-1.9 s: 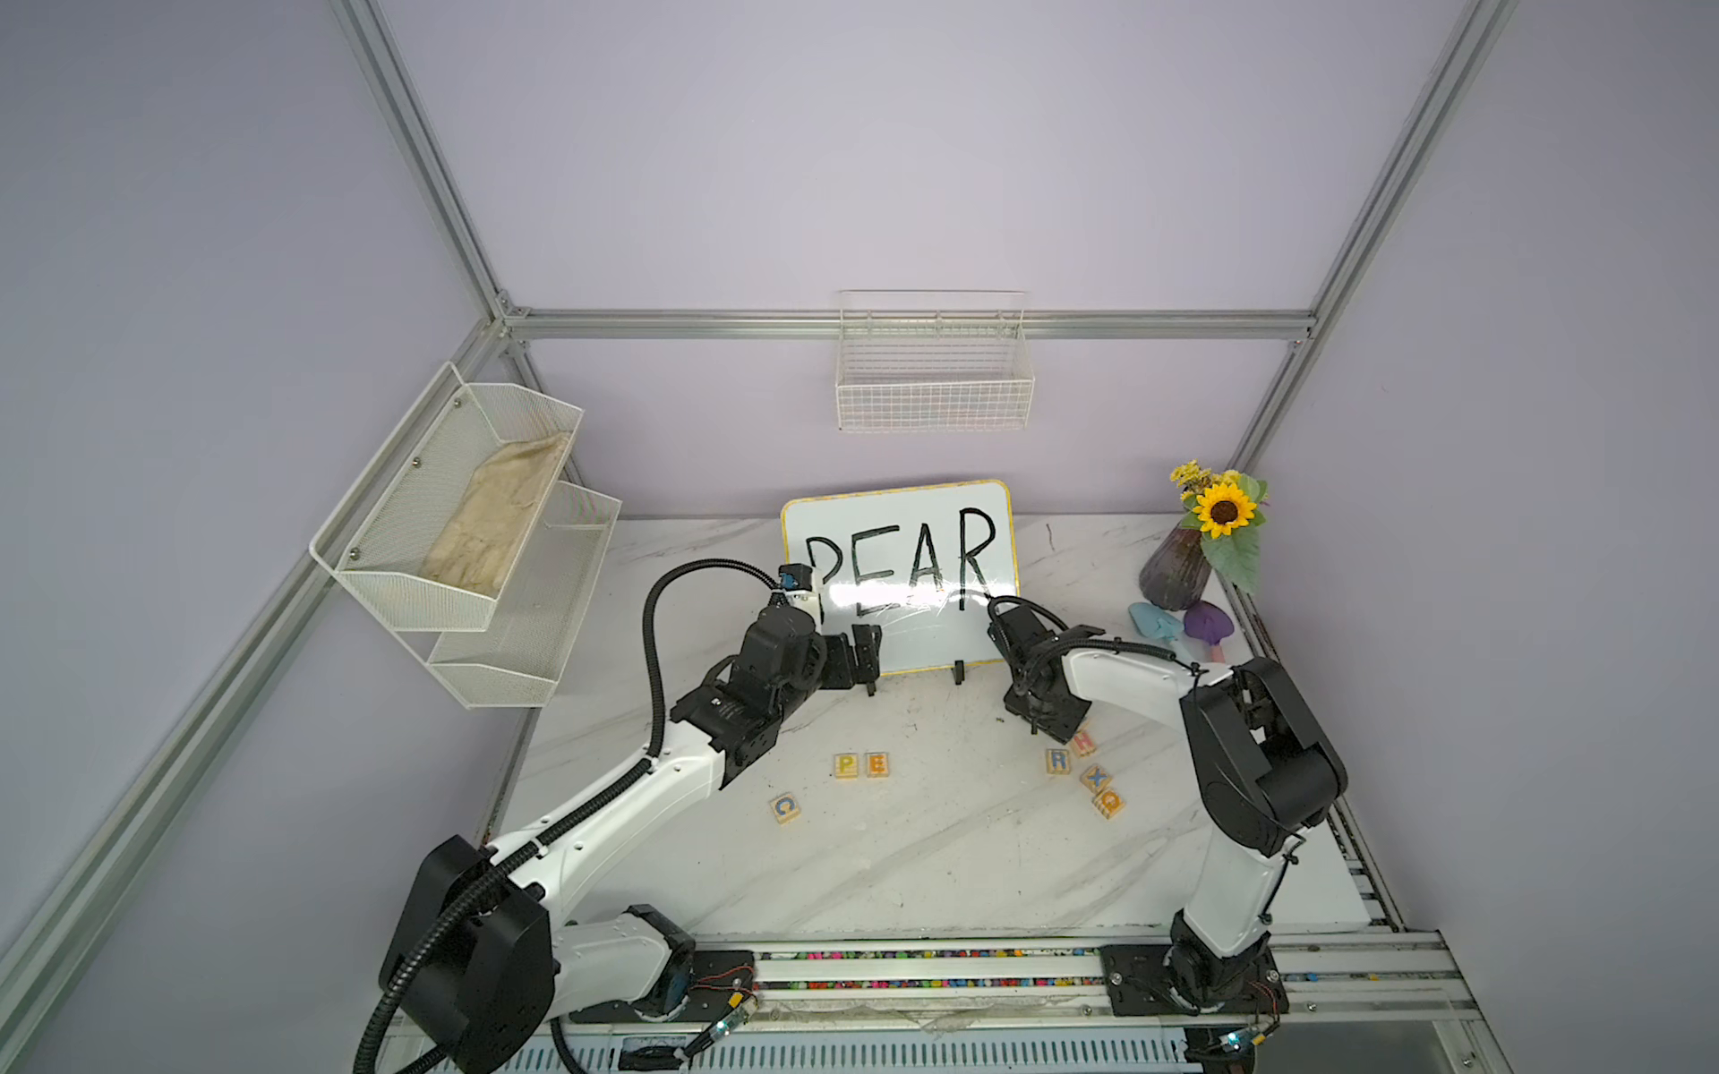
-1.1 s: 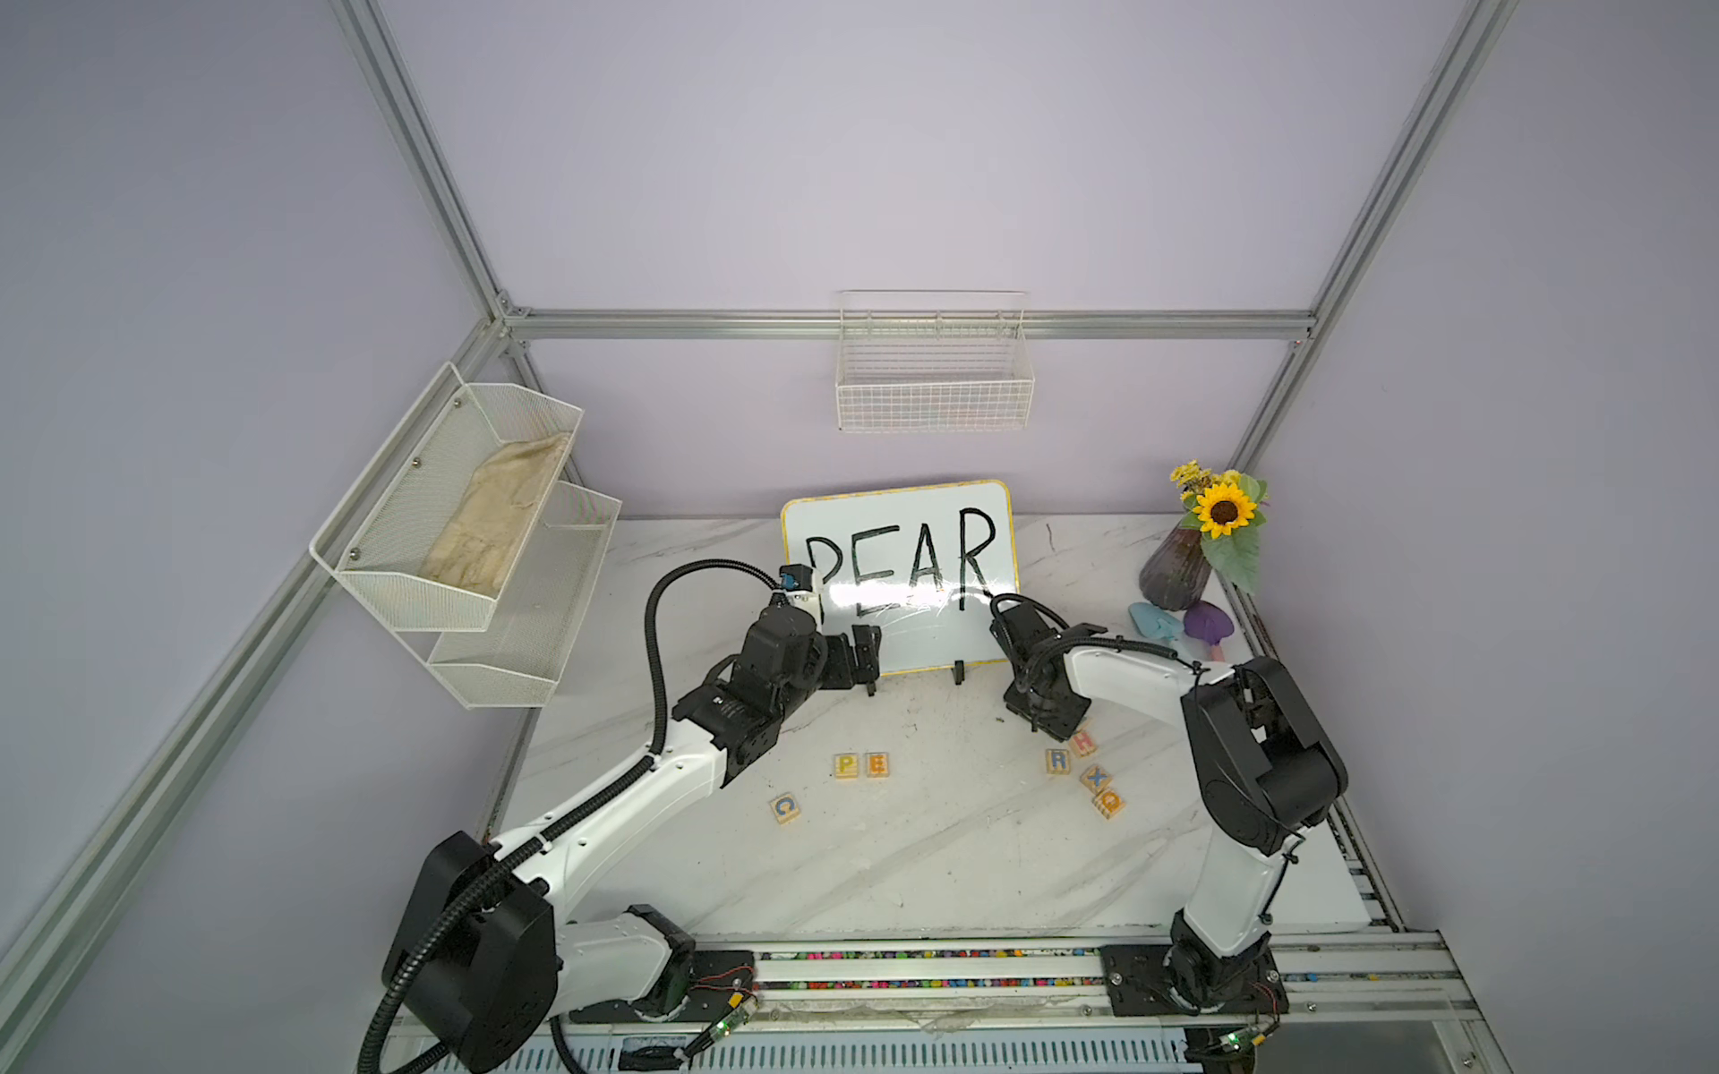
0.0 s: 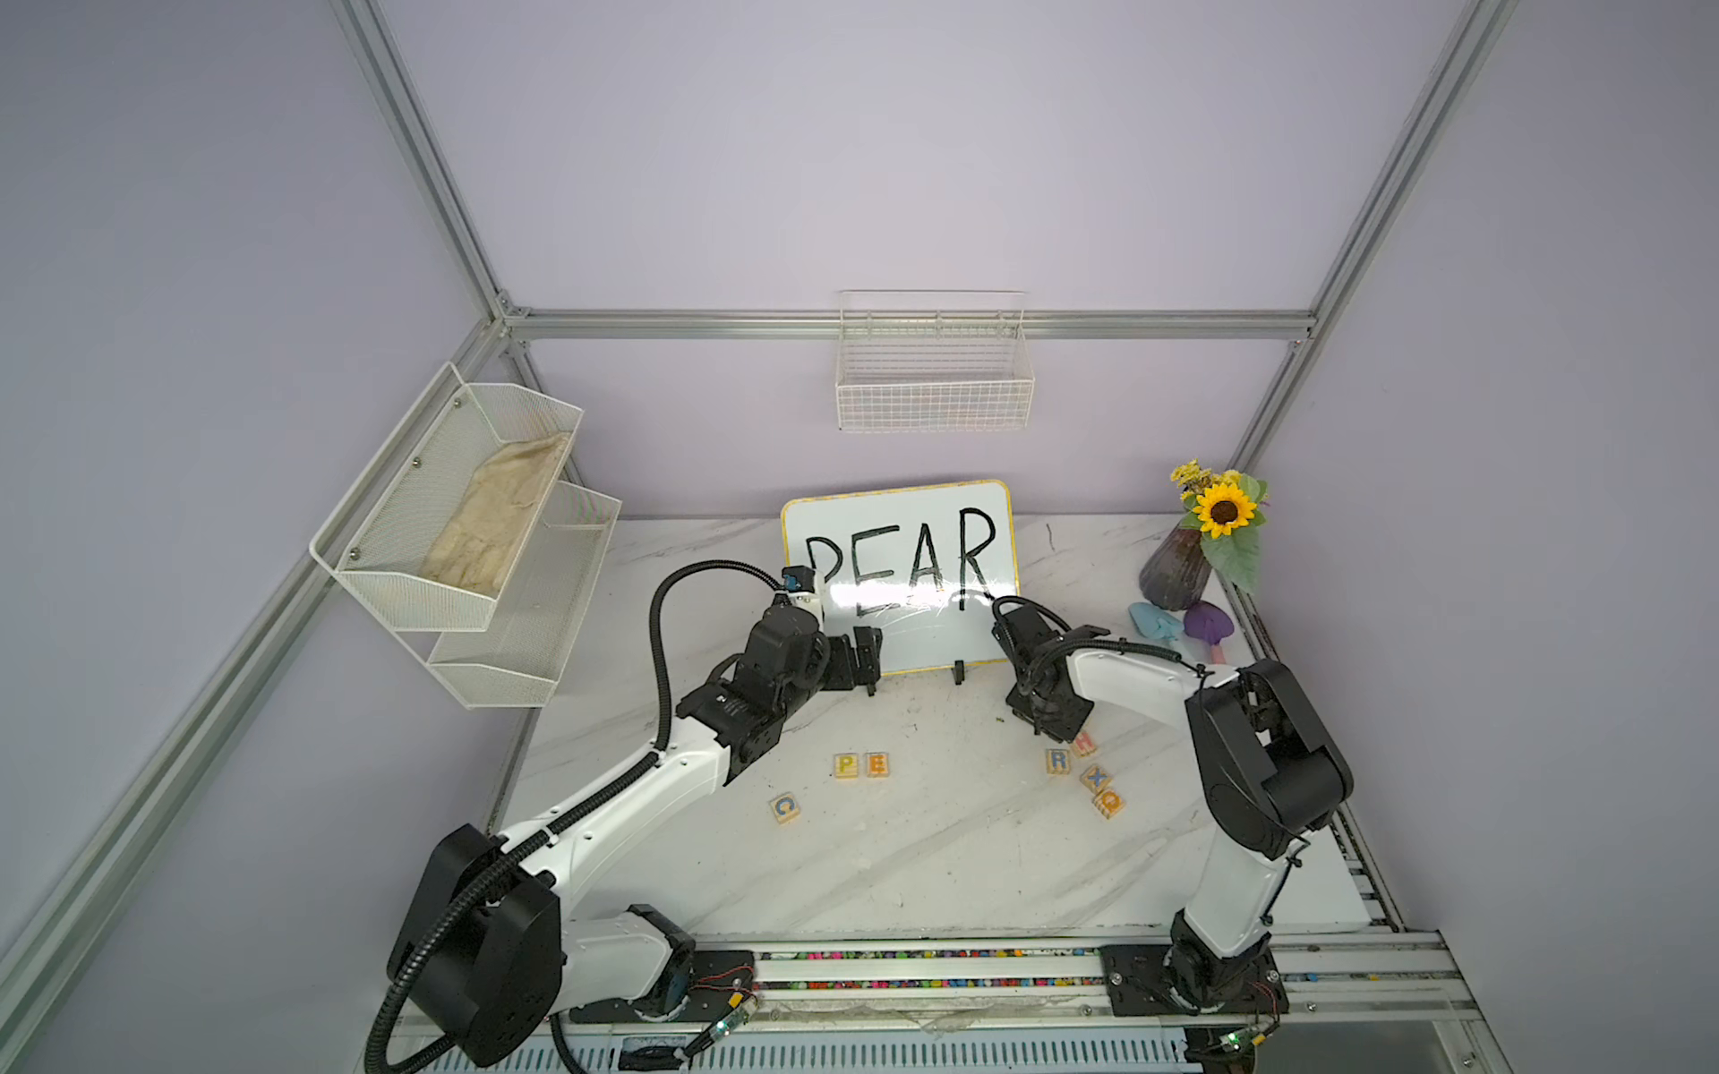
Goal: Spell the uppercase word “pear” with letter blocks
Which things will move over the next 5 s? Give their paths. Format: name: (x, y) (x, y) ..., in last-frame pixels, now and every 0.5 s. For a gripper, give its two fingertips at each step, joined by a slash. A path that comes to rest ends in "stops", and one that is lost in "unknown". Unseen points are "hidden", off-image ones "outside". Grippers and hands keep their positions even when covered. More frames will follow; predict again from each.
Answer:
robot's left gripper: (816, 636)/(879, 634) (816, 636)/(880, 634) (814, 638)/(878, 636) (791, 636)/(858, 632) (773, 701)/(836, 691) (766, 723)/(828, 710) stops
robot's right gripper: (1037, 713)/(1056, 726) (1038, 709)/(1057, 720) (965, 694)/(986, 698) (920, 742)/(941, 742) (906, 756)/(927, 755) (895, 762)/(915, 760) stops

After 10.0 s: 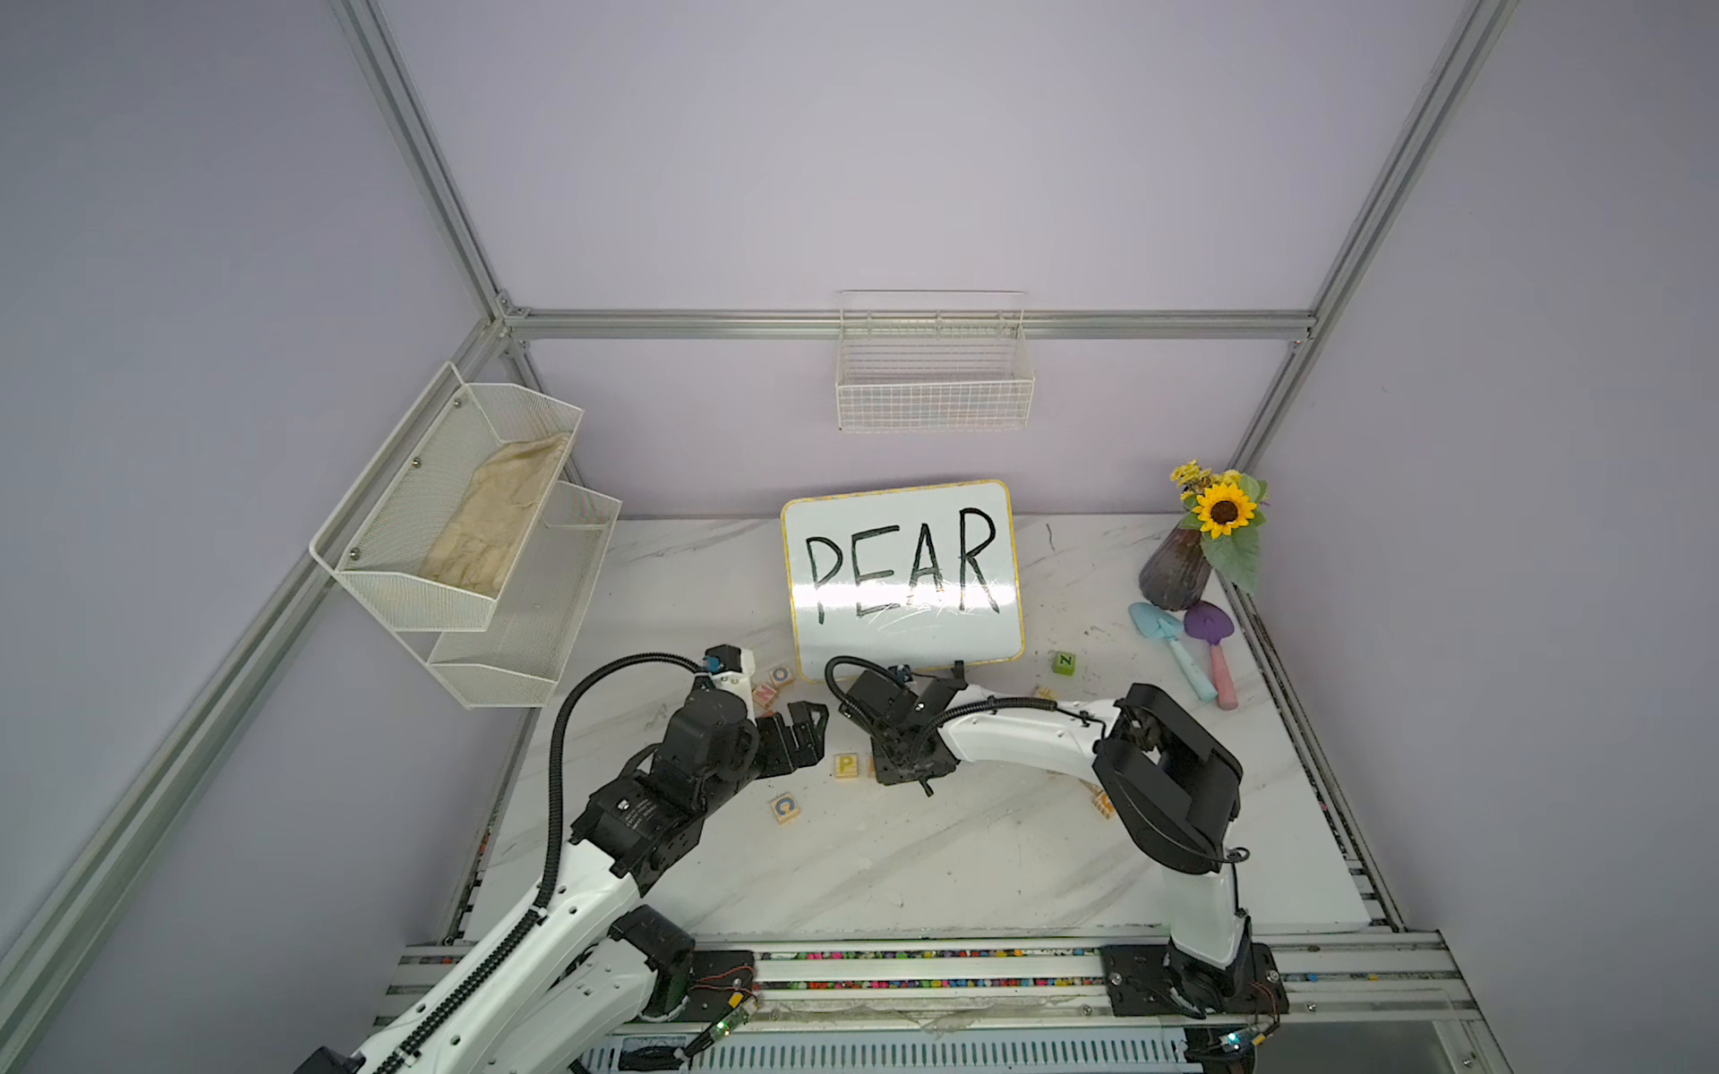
robot's left gripper: (763, 723)/(826, 711) (763, 723)/(826, 711) (763, 724)/(826, 711) (764, 726)/(826, 713) (770, 724)/(832, 712) (807, 728)/(866, 721) (861, 705)/(920, 710) (903, 718)/(962, 734) stops
robot's right gripper: (892, 763)/(919, 759) (892, 763)/(920, 759) (893, 762)/(921, 758) (888, 753)/(917, 750) (907, 715)/(936, 714) (956, 689)/(991, 691) (1015, 693)/(1051, 697) (1038, 728)/(1074, 732) (1040, 753)/(1076, 758) stops

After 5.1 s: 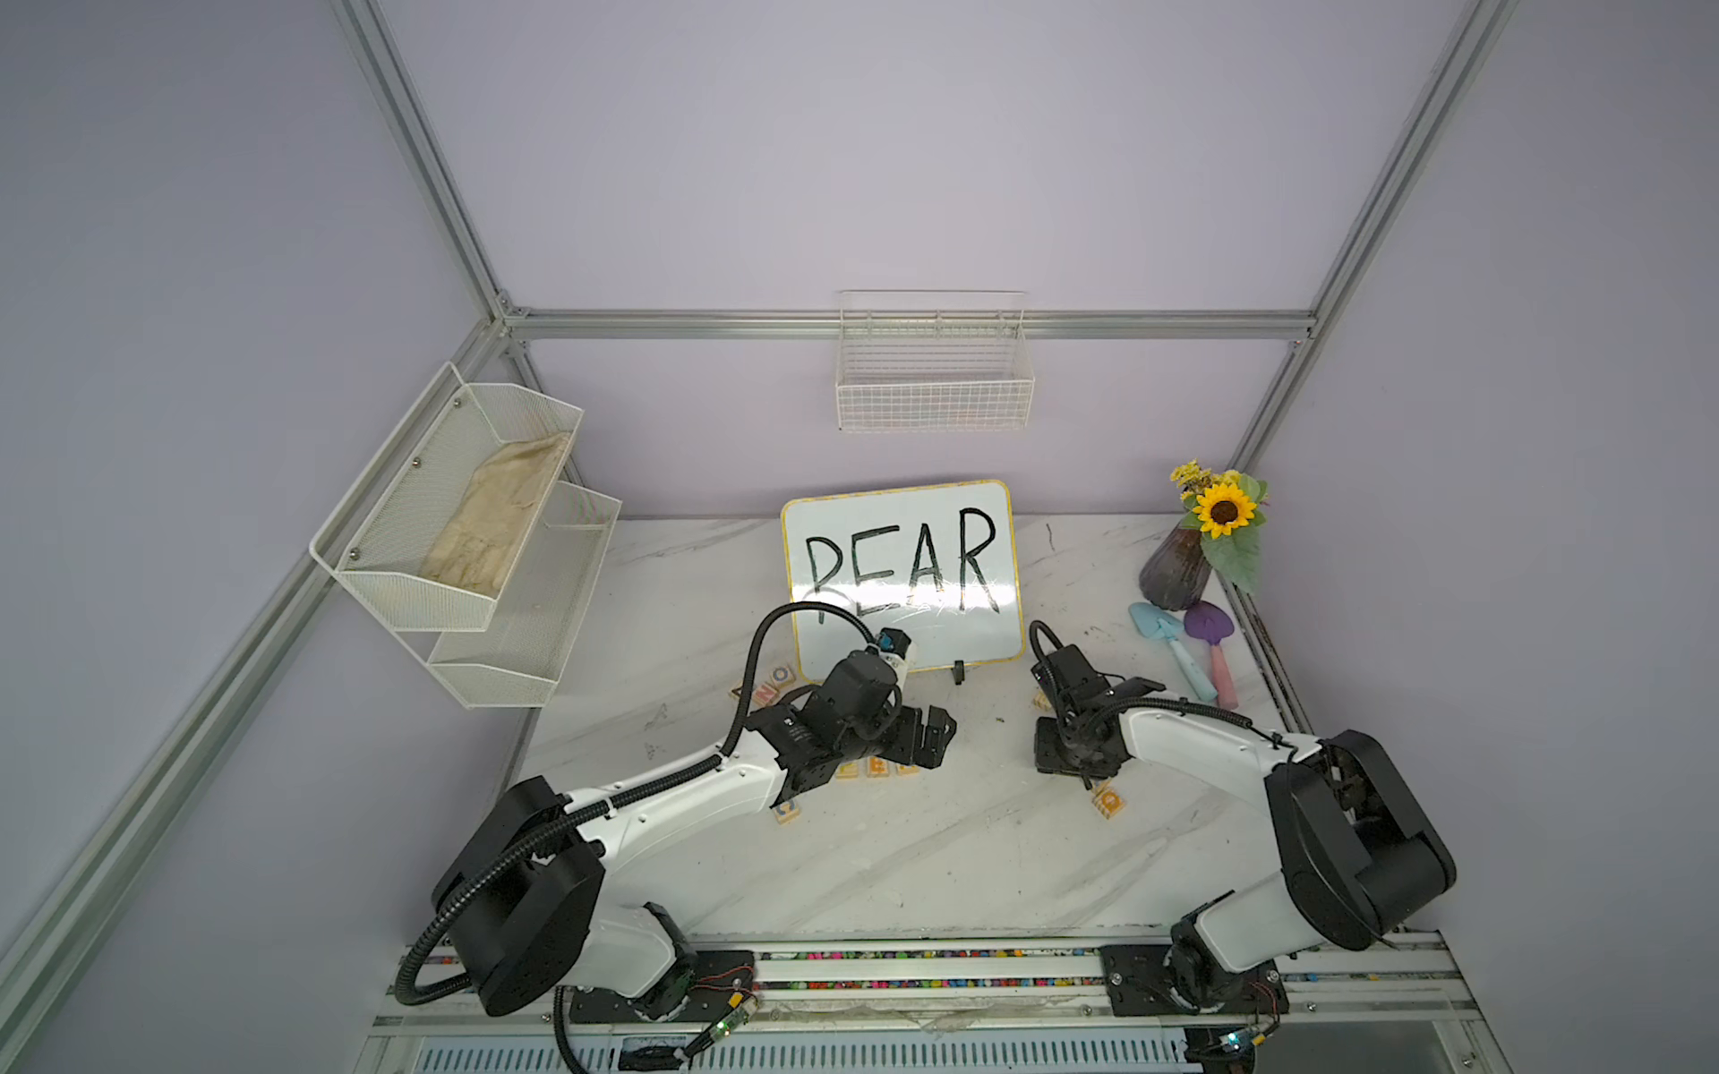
robot's left gripper: (893, 712)/(954, 727) (891, 711)/(952, 727) (890, 712)/(951, 727) (888, 712)/(950, 727) (886, 707)/(948, 722) (878, 693)/(942, 708) (856, 681)/(923, 691) (829, 688)/(898, 695) (822, 693)/(892, 699) stops
robot's right gripper: (1045, 757)/(1075, 762) (1046, 758)/(1074, 762) (1051, 758)/(1076, 761) (1054, 761)/(1076, 764) (1051, 745)/(1072, 749) (1003, 726)/(1024, 727) (954, 746)/(974, 744) (930, 750)/(950, 747) stops

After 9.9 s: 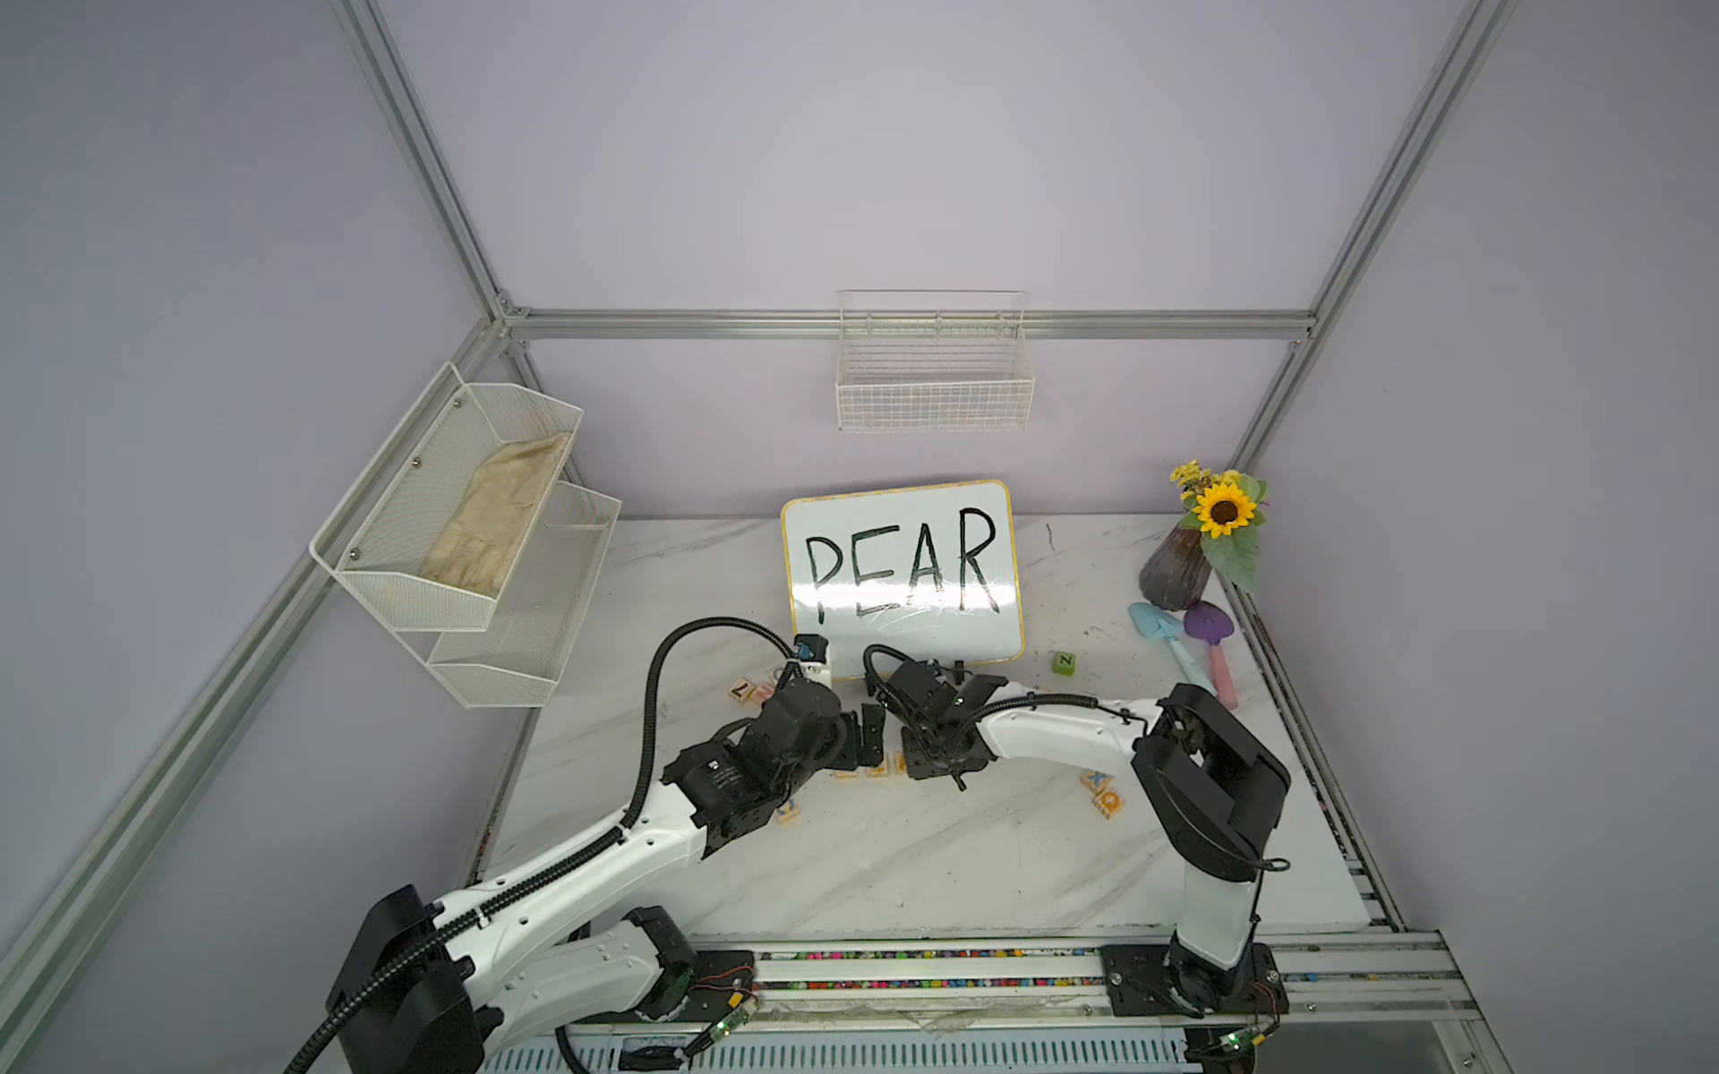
robot's left gripper: (814, 707)/(883, 711) (813, 702)/(882, 706) (794, 685)/(865, 688) (679, 630)/(754, 617) (598, 643)/(670, 614) (596, 692)/(664, 665) (599, 671)/(669, 649) (645, 677)/(711, 667) stops
robot's right gripper: (918, 759)/(945, 755) (915, 751)/(945, 746) (915, 694)/(962, 685) (1059, 595)/(1132, 602) (1168, 630)/(1239, 652) (1143, 669)/(1209, 687) (1117, 659)/(1180, 672) (1092, 670)/(1154, 677) stops

